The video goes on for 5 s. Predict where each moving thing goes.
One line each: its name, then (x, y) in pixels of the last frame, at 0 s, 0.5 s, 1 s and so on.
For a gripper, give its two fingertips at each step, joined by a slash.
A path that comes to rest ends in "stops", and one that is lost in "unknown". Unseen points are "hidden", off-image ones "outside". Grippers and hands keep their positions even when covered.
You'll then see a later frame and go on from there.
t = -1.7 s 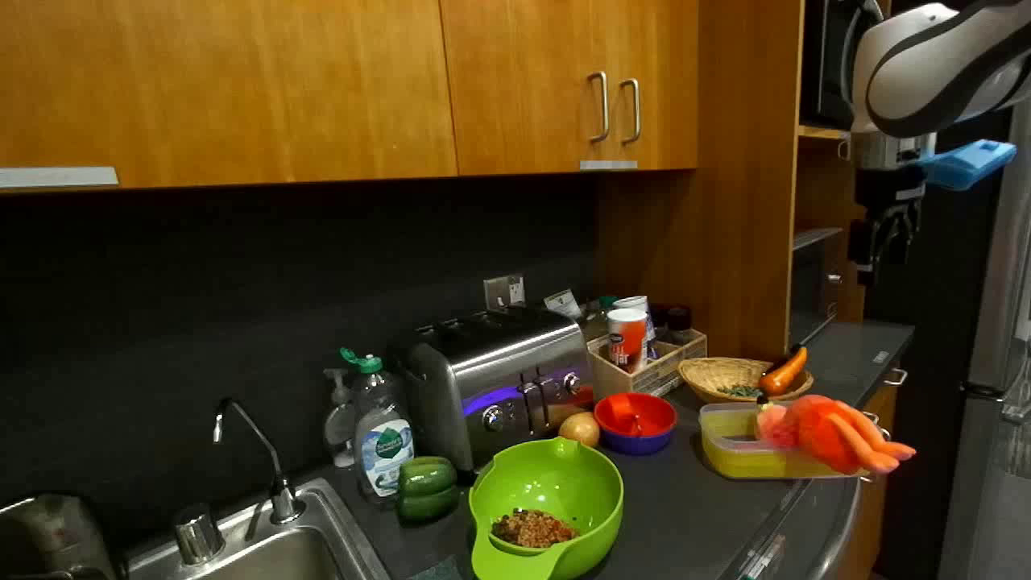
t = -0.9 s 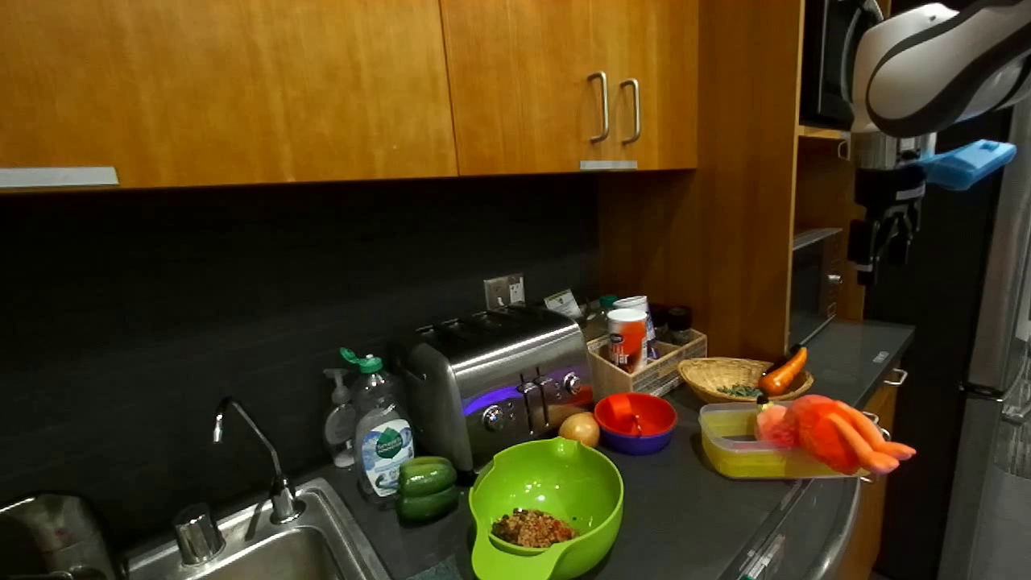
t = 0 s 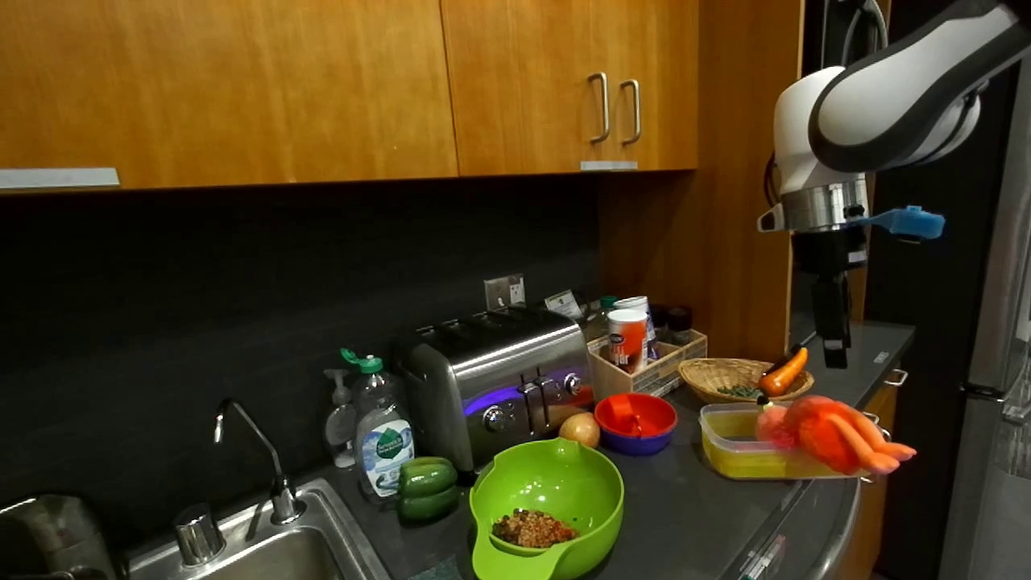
gripper: (841, 347)/(837, 366) (868, 349)/(858, 364) (894, 353)/(883, 363) (908, 359)/(892, 370) (883, 361)/(870, 376) (880, 371)/(869, 388) (862, 361)/(855, 382) (860, 365)/(856, 387) (882, 395)/(884, 410) (871, 400)/(880, 407) (843, 399)/(853, 409)

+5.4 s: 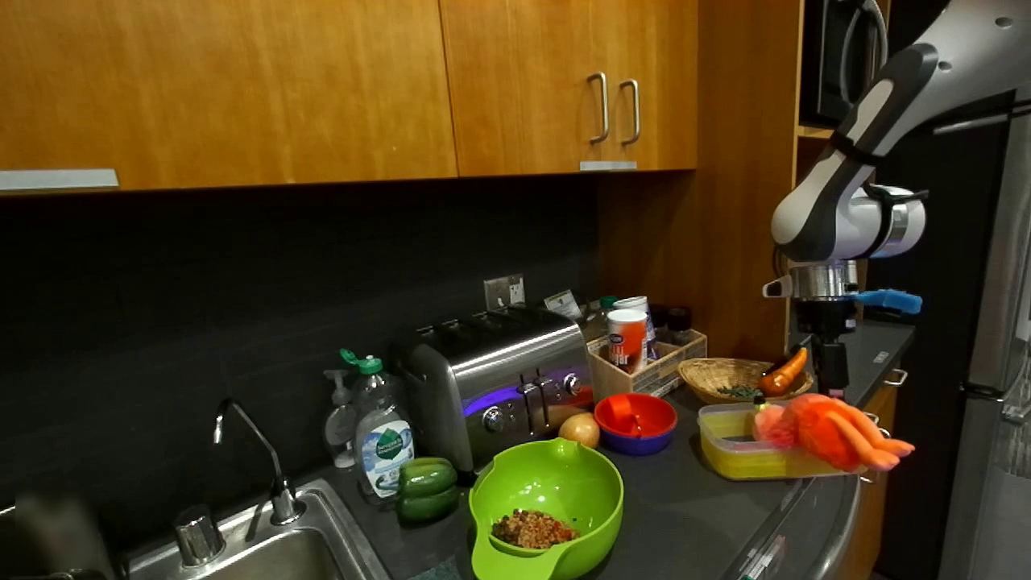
yellow plastic container: (778, 441) (777, 440) (777, 439) (776, 438) (776, 438) (776, 438) (776, 438) (776, 438) (784, 441) (811, 449) (839, 458)
pink flamingo plush toy: (826, 430) (828, 428) (830, 427) (831, 425) (831, 425) (831, 425) (831, 425) (831, 425) (839, 425) (869, 424) (898, 424)
gripper: (827, 399)/(837, 412) (821, 396)/(831, 411) (818, 392)/(830, 409) (818, 379)/(833, 400) (832, 366)/(841, 386) (843, 389)/(850, 402) (840, 389)/(844, 403) (838, 403)/(841, 419) (834, 424)/(836, 436) (836, 433)/(836, 436) (847, 432)/(847, 433)

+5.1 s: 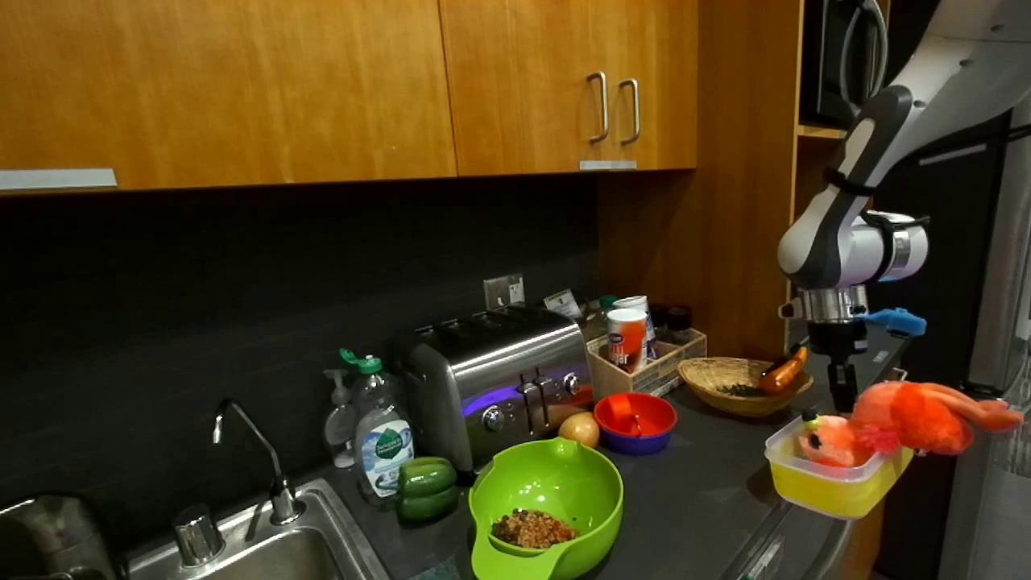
yellow plastic container: (843, 459) (814, 418) (786, 376) (754, 328) (718, 272) (716, 274) (722, 304) (727, 331) (729, 347) (730, 360) (731, 371)
pink flamingo plush toy: (902, 424) (877, 388) (852, 352) (818, 311) (767, 262) (760, 263) (764, 289) (767, 313) (766, 330) (762, 348) (762, 361)
gripper: (851, 432)/(851, 434) (866, 413)/(866, 414) (834, 355)/(834, 356) (783, 305)/(782, 307) (757, 243)/(755, 244) (766, 258)/(763, 259) (773, 288)/(771, 289) (780, 312)/(778, 313) (777, 323)/(775, 324) (776, 336)/(774, 337) (777, 343)/(774, 345)

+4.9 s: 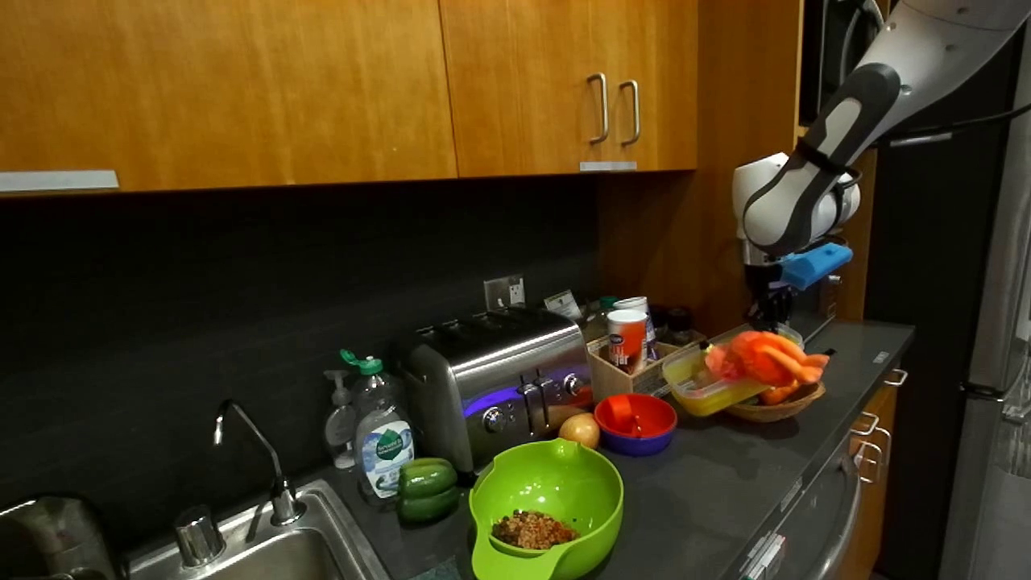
yellow plastic container: (731, 371) (733, 373) (738, 381) (741, 389) (736, 382) (738, 385) (745, 392) (764, 407) (774, 417) stops
pink flamingo plush toy: (762, 359) (764, 368) (768, 393) (761, 417) (734, 412) (737, 421) (776, 437) hidden hidden hidden hidden
wicker basket: (759, 392) (756, 389) (749, 380) (745, 373) (743, 372) (742, 372) (740, 373) (739, 368) (748, 367) stops
orange toy carrot: (794, 379) (793, 375) (788, 367) (783, 363) (782, 360) (781, 360) (781, 362) (798, 372) (813, 389) stops
gripper: (777, 343)/(774, 344) (781, 339)/(768, 347) (785, 327)/(759, 345) (780, 329)/(761, 342) (771, 338)/(768, 340) (774, 340)/(771, 342) (785, 350)/(783, 352) (797, 347)/(781, 356) (804, 337)/(774, 355) stops

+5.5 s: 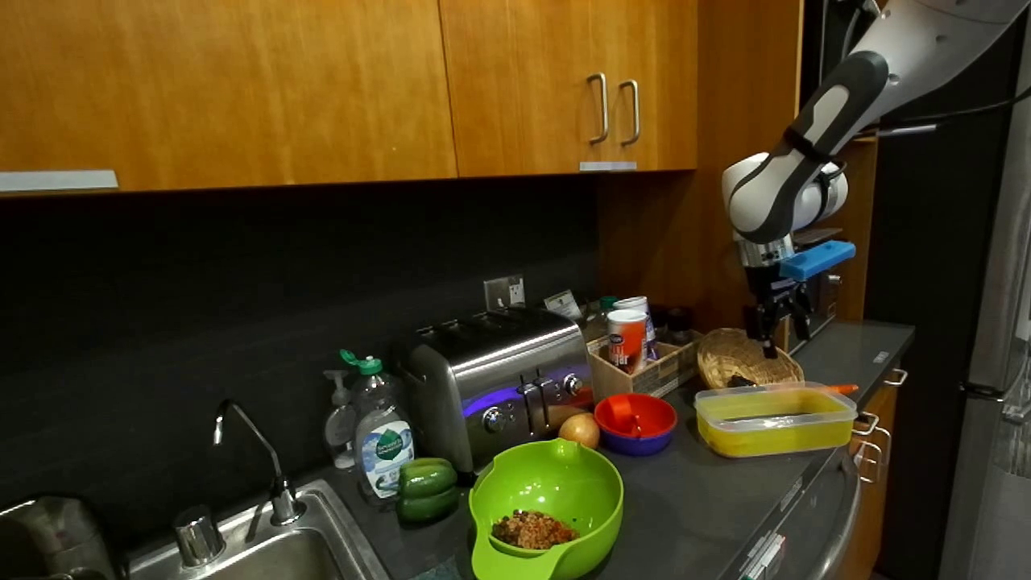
gripper: (803, 338)/(774, 356) (803, 338)/(774, 356) (803, 338)/(774, 356) (803, 338)/(774, 356) (793, 340)/(769, 361) (752, 382)/(749, 416) (738, 388)/(754, 429) (697, 386)/(731, 424) (670, 411)/(724, 445) (630, 407)/(696, 443) (620, 394)/(682, 434)

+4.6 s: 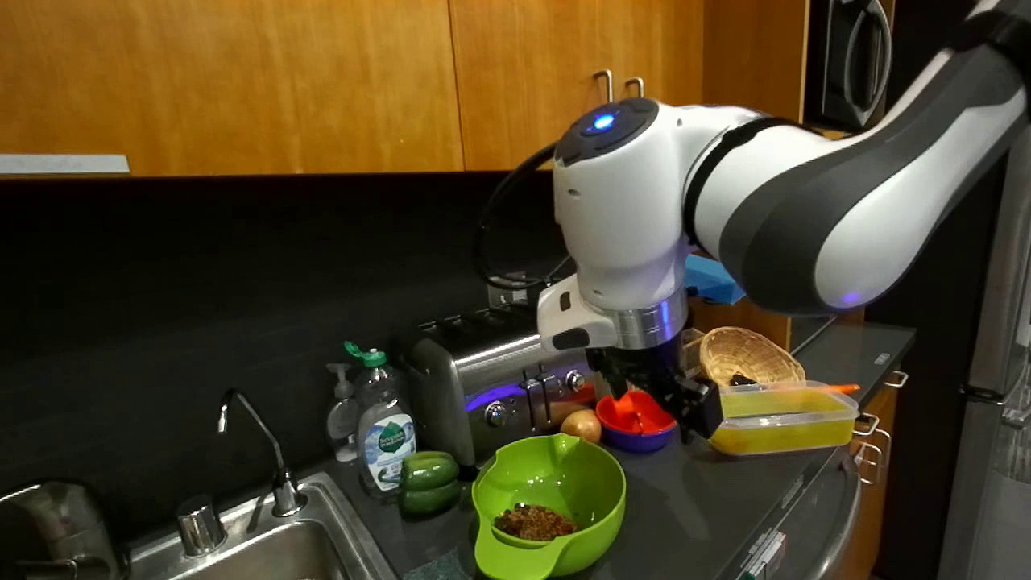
gripper: (621, 397)/(684, 436) (620, 404)/(684, 444) (545, 491)/(621, 525) (432, 530)/(519, 552) (362, 545)/(454, 560) (330, 543)/(427, 537) (282, 530)/(388, 497) (277, 463)/(374, 433) (259, 458)/(356, 426) (216, 438)/(318, 406) (217, 440)/(319, 408)

